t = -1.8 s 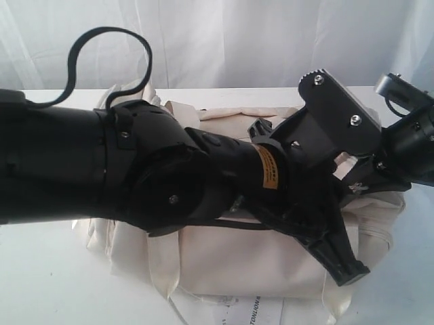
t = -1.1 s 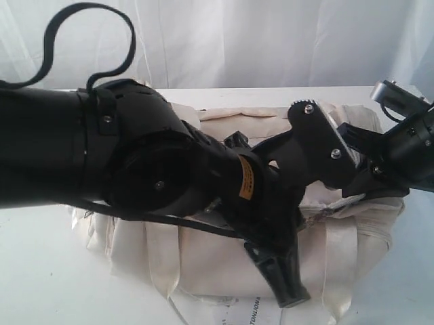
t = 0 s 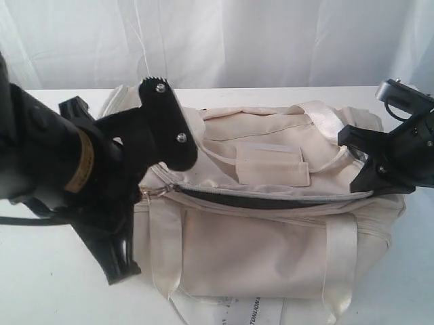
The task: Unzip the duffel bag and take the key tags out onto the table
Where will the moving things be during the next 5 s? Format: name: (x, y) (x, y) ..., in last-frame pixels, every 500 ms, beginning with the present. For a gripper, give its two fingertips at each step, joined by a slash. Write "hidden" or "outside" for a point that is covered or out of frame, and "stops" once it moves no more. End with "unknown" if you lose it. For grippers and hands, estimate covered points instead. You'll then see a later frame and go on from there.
robot's left gripper: (135, 195)/(138, 199) (87, 174)/(90, 178) (88, 158)/(91, 162) (100, 147)/(103, 151) (95, 140)/(98, 144) (95, 140)/(98, 144) (95, 140)/(98, 144) (104, 108)/(107, 111) (146, 87)/(148, 90) (144, 57)/(147, 59) (103, 29)/(135, 58)
robot's right gripper: (355, 192)/(357, 193) (353, 191)/(355, 192) (342, 168)/(361, 173) (313, 66)/(341, 77) (212, 142)/(229, 120) (171, 175)/(193, 138) (165, 174)/(169, 166) (168, 178)/(169, 176) (168, 181)/(170, 179) (168, 176)/(169, 174) (170, 186)/(171, 184)

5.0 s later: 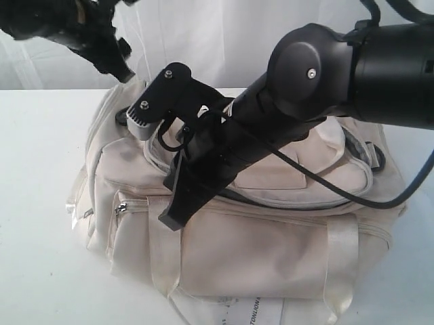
beige duffel bag: (237, 195) (237, 195) (237, 195) (237, 195) (238, 191) (238, 186) stops
robot's left gripper: (103, 29)/(135, 58) (30, 99)/(34, 101) (8, 162)/(10, 164) outside outside outside (2, 142)/(6, 144) stops
robot's right gripper: (170, 186)/(171, 184) (164, 189)/(186, 158) (205, 179)/(224, 142) (216, 198)/(228, 165) (222, 173)/(223, 170) (228, 103)/(229, 101) (234, 40)/(234, 39) (230, 65)/(240, 57) (231, 40)/(256, 22) (242, 53)/(262, 45) (188, 75)/(188, 75)

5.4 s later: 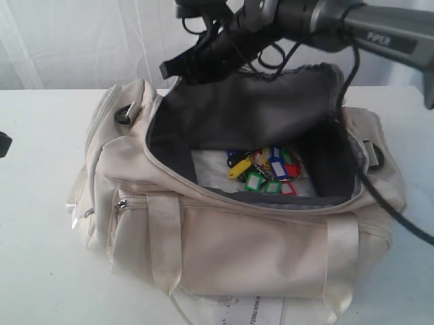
bunch of colourful key tags: (264, 169) (264, 169) (264, 169) (264, 169) (264, 171) (263, 173) (253, 172) (244, 157) (231, 131) (157, 130) (56, 148)
robot's left gripper: (6, 143)/(9, 145) (6, 144)/(9, 146) (123, 145)/(125, 146) (254, 145)/(255, 146) (279, 167)/(276, 194) (271, 165)/(270, 198) (257, 181)/(256, 189) (245, 158)/(246, 167) (242, 121)/(243, 131) (171, 46)/(174, 58) (42, 140)/(45, 152)
robot's right gripper: (188, 79)/(188, 79) (275, 54)/(275, 54) outside outside outside outside stops

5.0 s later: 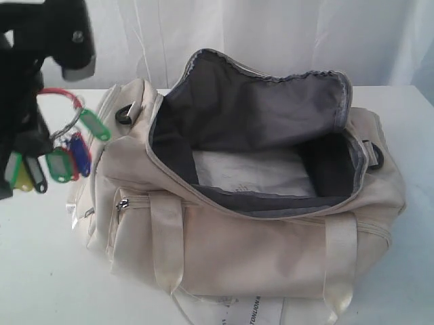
bunch of colourful key tags: (56, 148) (71, 249) (89, 289) stops
robot's left gripper: (42, 140)/(45, 152) (42, 278)/(45, 291) (93, 296)/(97, 307) (101, 283)/(117, 324) (99, 248)/(113, 278) (24, 219)/(26, 222) outside outside outside stops

